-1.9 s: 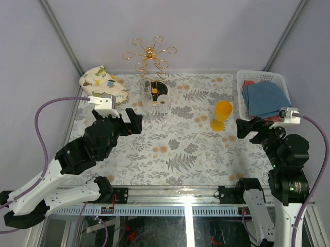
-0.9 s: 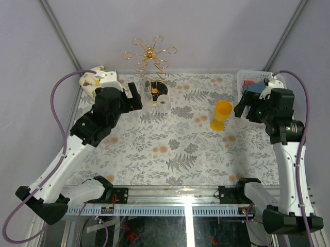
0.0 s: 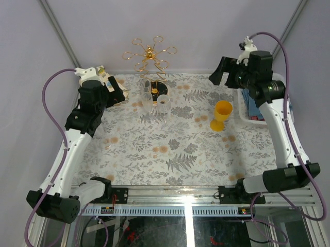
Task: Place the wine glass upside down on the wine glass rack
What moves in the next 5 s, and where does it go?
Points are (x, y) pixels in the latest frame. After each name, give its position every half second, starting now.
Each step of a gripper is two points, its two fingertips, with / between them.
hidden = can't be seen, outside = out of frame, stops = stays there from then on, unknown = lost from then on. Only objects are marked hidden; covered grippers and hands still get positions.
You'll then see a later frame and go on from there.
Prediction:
gold wine glass rack: (152, 74) (152, 74) (152, 74) (152, 74) (152, 74) (152, 74) (152, 74) (152, 73) (152, 74) (158, 76) (168, 77)
robot's right gripper: (210, 78)/(227, 80) (195, 52)/(212, 52) (182, 38)/(198, 36) (159, 41)/(175, 35) (145, 51)/(157, 46) (144, 53)/(152, 50) (144, 52)/(151, 49) (146, 50)/(150, 49) (148, 51)/(151, 49) (152, 53)/(156, 51) (168, 54)/(172, 52)

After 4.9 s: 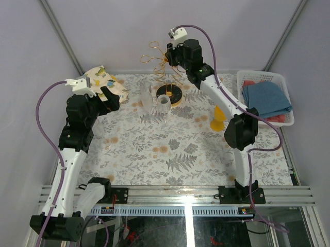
gold wine glass rack: (168, 77) (174, 78) (180, 78) (180, 78) (180, 78) (180, 78) (182, 81) (184, 85) (185, 89) stops
robot's right gripper: (167, 54)/(170, 52) (179, 55)/(183, 54) (187, 48)/(189, 48) (178, 50)/(191, 45) (174, 51)/(183, 48) (176, 53)/(180, 52) (178, 57)/(182, 55) (179, 61)/(183, 59) (182, 66)/(186, 64) (183, 68)/(187, 66) (187, 62)/(202, 56)

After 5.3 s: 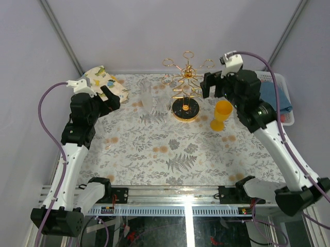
clear wine glass: (164, 108) (164, 108) (164, 108) (164, 108) (164, 108) (164, 108) (164, 108) (164, 108) (163, 107) (165, 111) (166, 115)
robot's left gripper: (100, 104)/(117, 97) (111, 107)/(127, 102) (111, 111)/(127, 107) (110, 114)/(127, 111) stops
robot's right gripper: (201, 83)/(221, 77) (199, 115)/(217, 111) (175, 136)/(191, 130) (167, 130)/(183, 124) (161, 123)/(177, 117) (158, 116)/(174, 110) (159, 111)/(175, 106) (158, 108)/(174, 103) (159, 108)/(172, 103) (159, 111)/(171, 105) (161, 119)/(172, 112)

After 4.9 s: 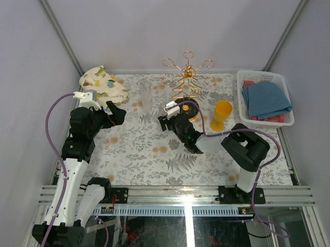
clear wine glass: (166, 114) (170, 119) (173, 125) (177, 128) (178, 129) (181, 126) (184, 123) (185, 115) (185, 112) stops
robot's left gripper: (108, 113)/(125, 110) (108, 113)/(124, 110) (109, 115)/(125, 110) (111, 113)/(126, 107) (112, 114)/(126, 109) (137, 123)/(152, 121) (144, 125)/(157, 122) (151, 127)/(161, 124) (160, 128)/(167, 126) (165, 126)/(169, 124) (166, 122)/(166, 122)
robot's right gripper: (160, 117)/(172, 111) (164, 122)/(176, 115) (167, 129)/(179, 121) (171, 134)/(183, 125) (173, 136)/(184, 127) (174, 134)/(185, 124) (176, 130)/(187, 121) (175, 120)/(188, 111) (173, 115)/(186, 107) stops

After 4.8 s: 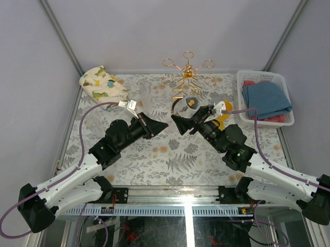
clear wine glass: (184, 111) (185, 112) (186, 118) (178, 127) (179, 140) (181, 150) (183, 158) (183, 161) (185, 164) (186, 171) (186, 175)
robot's left gripper: (167, 124)/(167, 124) (165, 122)/(166, 121) (162, 124)/(162, 124) (151, 127)/(151, 127) (150, 132)/(151, 132) (158, 137)/(158, 138) (163, 142)/(163, 142) (166, 143)/(166, 143) (168, 144)/(168, 145) (171, 148)/(171, 149) (174, 150)/(174, 150)
robot's right gripper: (172, 115)/(184, 106) (173, 116)/(187, 106) (184, 119)/(199, 108) (197, 124)/(214, 112) (181, 133)/(196, 121) (179, 138)/(190, 127) (182, 141)/(192, 129) (187, 137)/(197, 123) (187, 140)/(193, 125) (180, 145)/(181, 132) (175, 152)/(174, 143)

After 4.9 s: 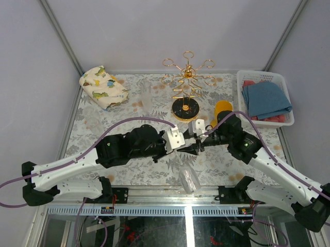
clear wine glass: (187, 174) (182, 178) (175, 176) (174, 172) (174, 165) (171, 158) (168, 155) (166, 155) (166, 156) (164, 157) (163, 155)
robot's left gripper: (174, 150)/(174, 150) (173, 153)/(173, 153) (171, 146)/(173, 152) (166, 133)/(173, 145) (154, 129)/(168, 141) (157, 134)/(170, 143) (166, 138)/(175, 145) (170, 141)/(176, 145) (174, 143)/(177, 145) (176, 143)/(176, 143) (175, 142)/(176, 142)
robot's right gripper: (177, 150)/(176, 140) (174, 152)/(173, 150) (174, 150)/(174, 150) (177, 145)/(177, 145) (181, 139)/(181, 139) (179, 134)/(179, 134) (178, 132)/(178, 132) (179, 131)/(179, 131) (179, 133)/(179, 133) (179, 134)/(180, 131) (186, 136)/(194, 122)

